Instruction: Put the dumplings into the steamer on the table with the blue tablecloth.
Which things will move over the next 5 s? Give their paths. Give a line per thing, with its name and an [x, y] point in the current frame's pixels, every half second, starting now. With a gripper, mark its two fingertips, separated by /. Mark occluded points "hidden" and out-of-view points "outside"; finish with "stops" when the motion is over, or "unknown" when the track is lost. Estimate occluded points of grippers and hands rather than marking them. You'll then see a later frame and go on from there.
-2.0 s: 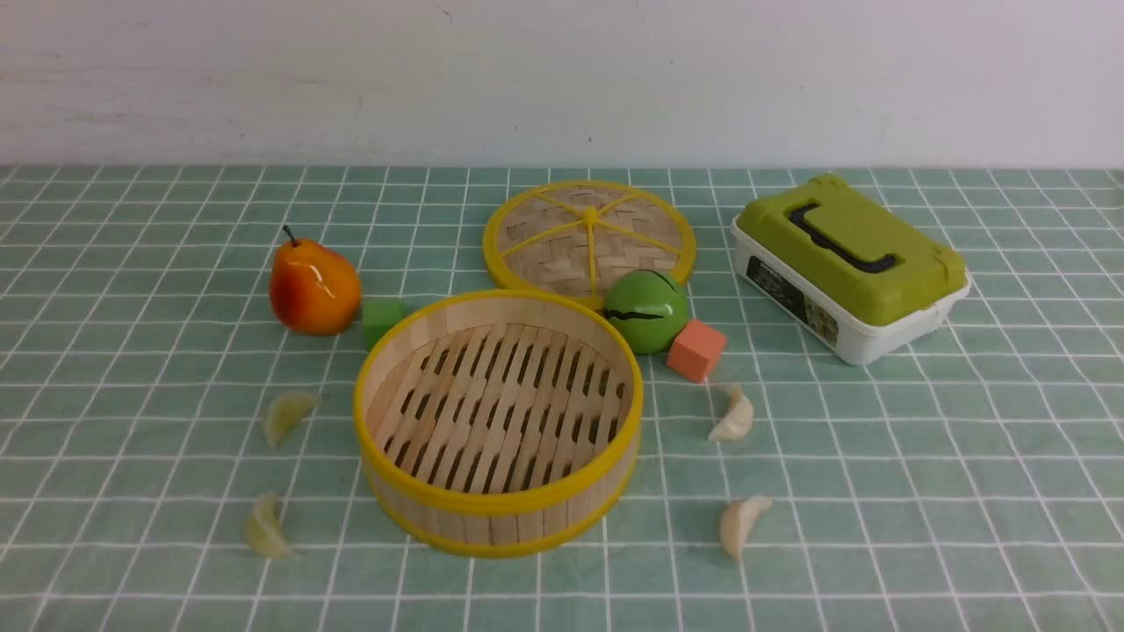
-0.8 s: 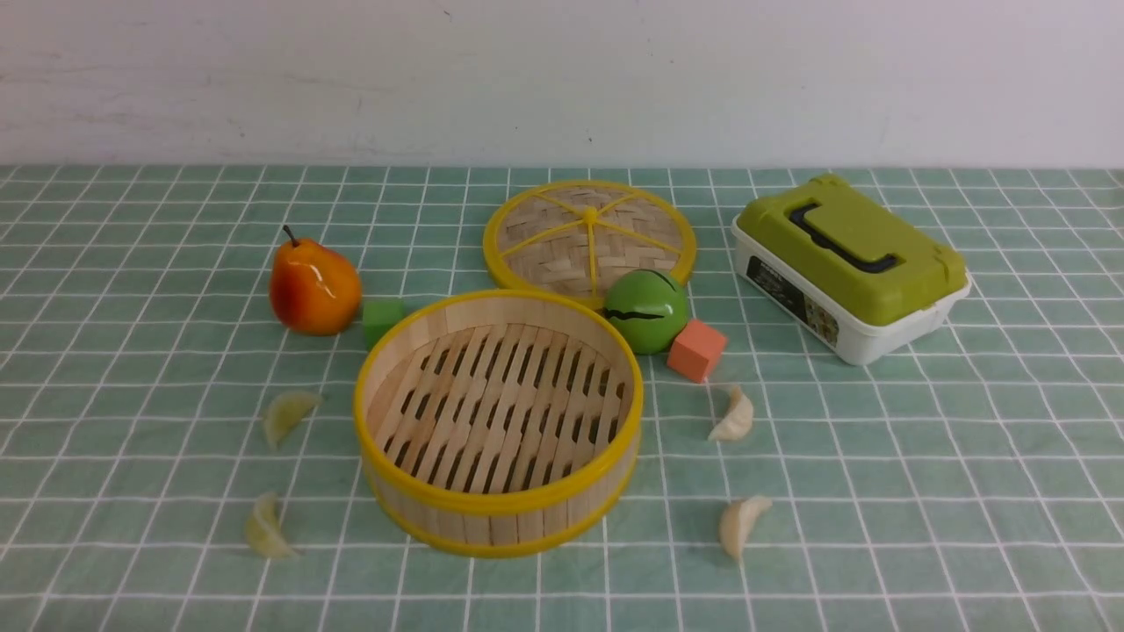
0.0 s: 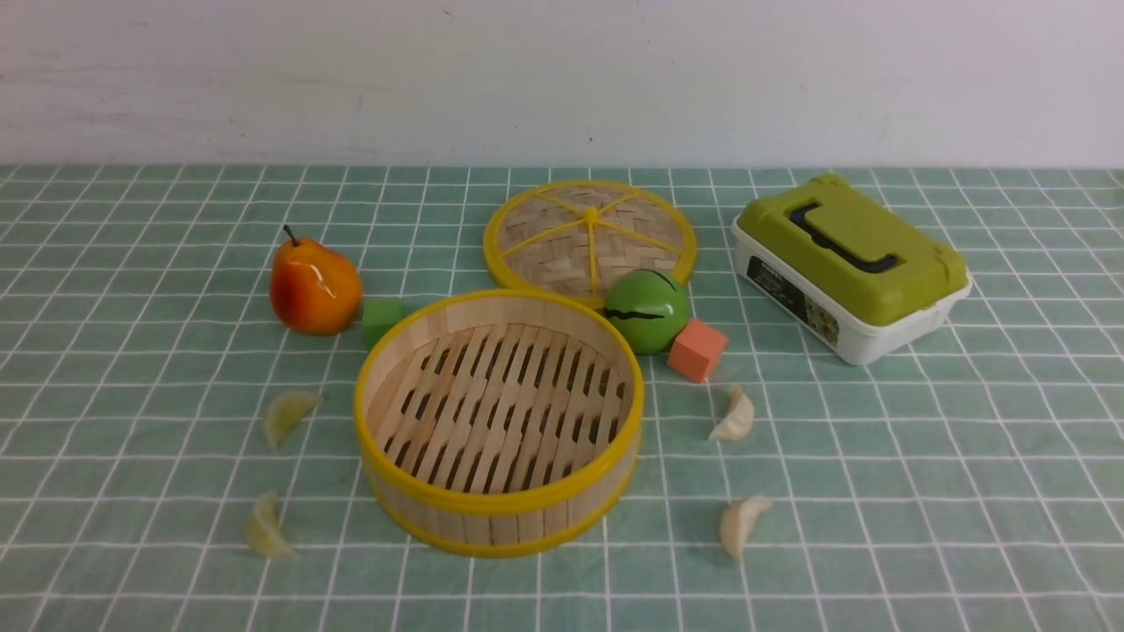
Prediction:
pale green dumpling: [288, 416] [288, 416] [288, 416] [288, 416] [286, 418] hidden hidden hidden [479, 369] stops
pale green dumpling: [267, 528] [267, 528] [267, 528] [267, 528] [267, 528] [267, 528] [267, 528] [267, 528] [267, 528] [267, 528] [268, 470]
robot's left gripper: outside outside [191, 454]/[191, 454] [249, 365]/[288, 372] [283, 422]/[306, 424] [272, 329]/[294, 328] [452, 380]/[472, 377] [449, 387]/[494, 378] [296, 264]/[337, 254] [210, 498]/[277, 469] [256, 527]/[284, 517]
robot's right gripper: outside outside outside [1071, 578]/[1073, 577] [1067, 587]/[1070, 586] [1066, 588]/[1070, 587] [1064, 578]/[1069, 577] [1062, 586]/[1067, 585] [1058, 588]/[1065, 586] [1053, 577]/[1062, 575] [1049, 576]/[1059, 574]

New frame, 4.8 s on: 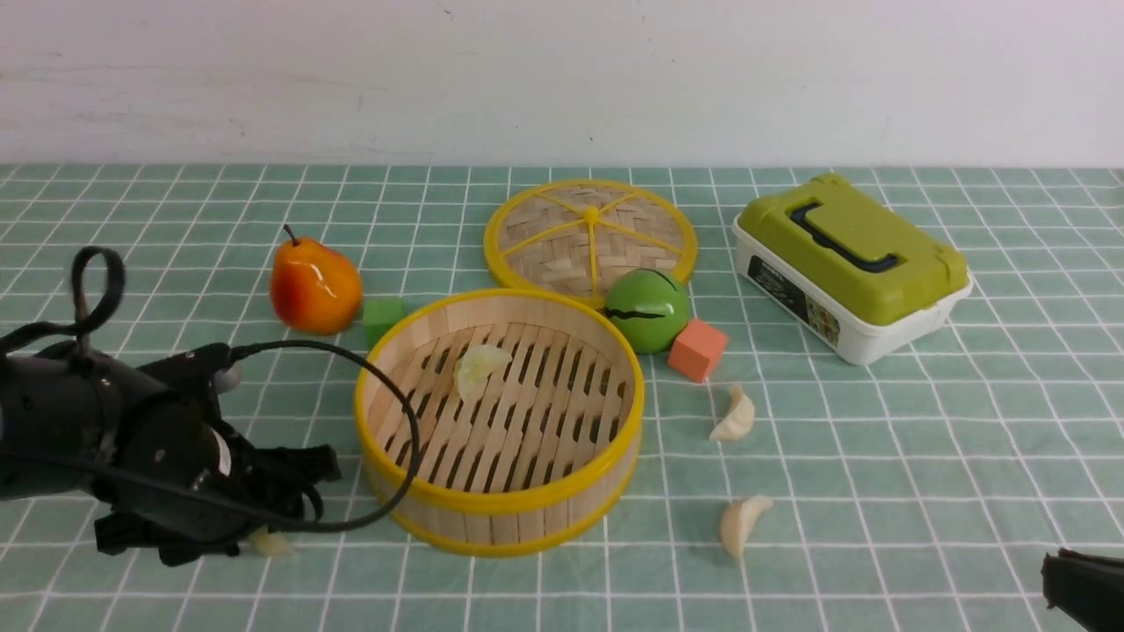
pale green dumpling: [267, 528] [270, 383] [509, 348] [518, 384] [523, 390] [523, 390] [523, 390] [523, 390] [523, 390] hidden [523, 390]
white dumpling: [741, 523] [741, 523] [741, 523] [741, 523] [741, 523] [741, 523] [745, 527] [731, 494] [655, 463] [454, 444] [449, 452]
robot's left gripper: [243, 539]/[302, 517] [262, 365]/[294, 355] [517, 325]/[544, 328] [521, 380]/[566, 387] [451, 136]/[494, 141] [283, 246]/[283, 246] outside outside outside stops
robot's right gripper: [1053, 577]/[1063, 575] [1048, 576]/[1059, 574] [1044, 588]/[1056, 586] [1040, 593]/[1054, 591] [1009, 585]/[1025, 582] [809, 559]/[828, 553] [710, 506]/[766, 507] [729, 509]/[749, 507] [595, 372]/[616, 370] [432, 425]/[452, 426] [409, 400]/[468, 409]

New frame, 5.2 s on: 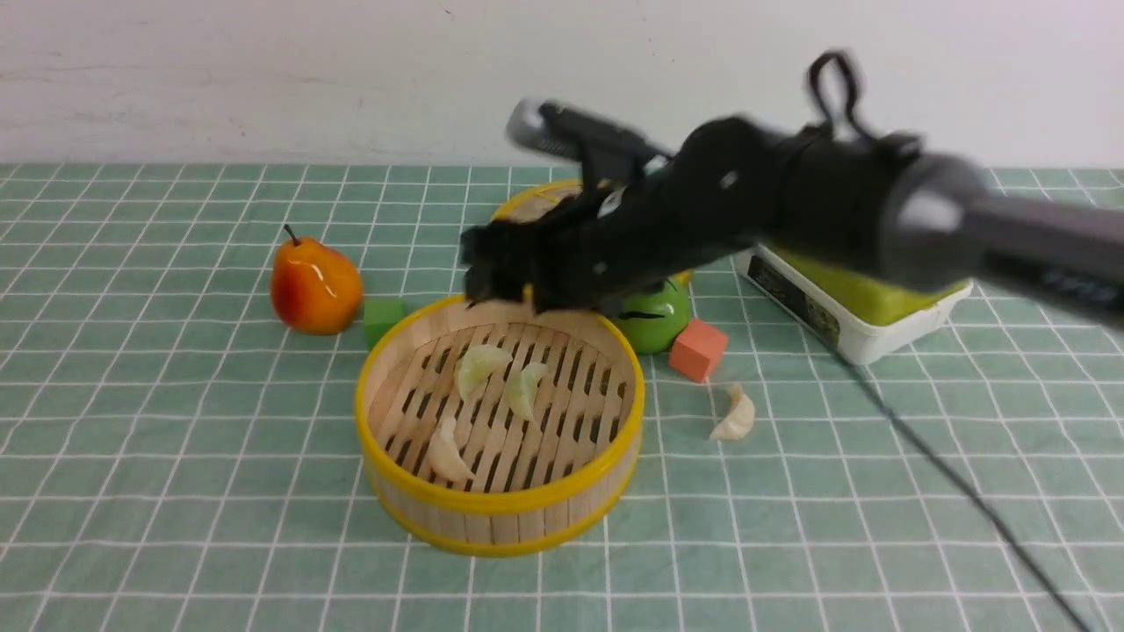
white dumpling: [734, 416] [734, 416] [739, 417] [646, 422] [519, 428] [513, 436] stops
robot's right gripper: [467, 291]/[528, 302] [737, 390]/[798, 394] [721, 416]/[759, 421] [702, 345]/[726, 344] [501, 427]/[524, 420] [491, 440]/[538, 425] [718, 106]/[740, 92] [1079, 279]/[1079, 279] [925, 557]/[926, 556] [1095, 587]/[1097, 585] outside

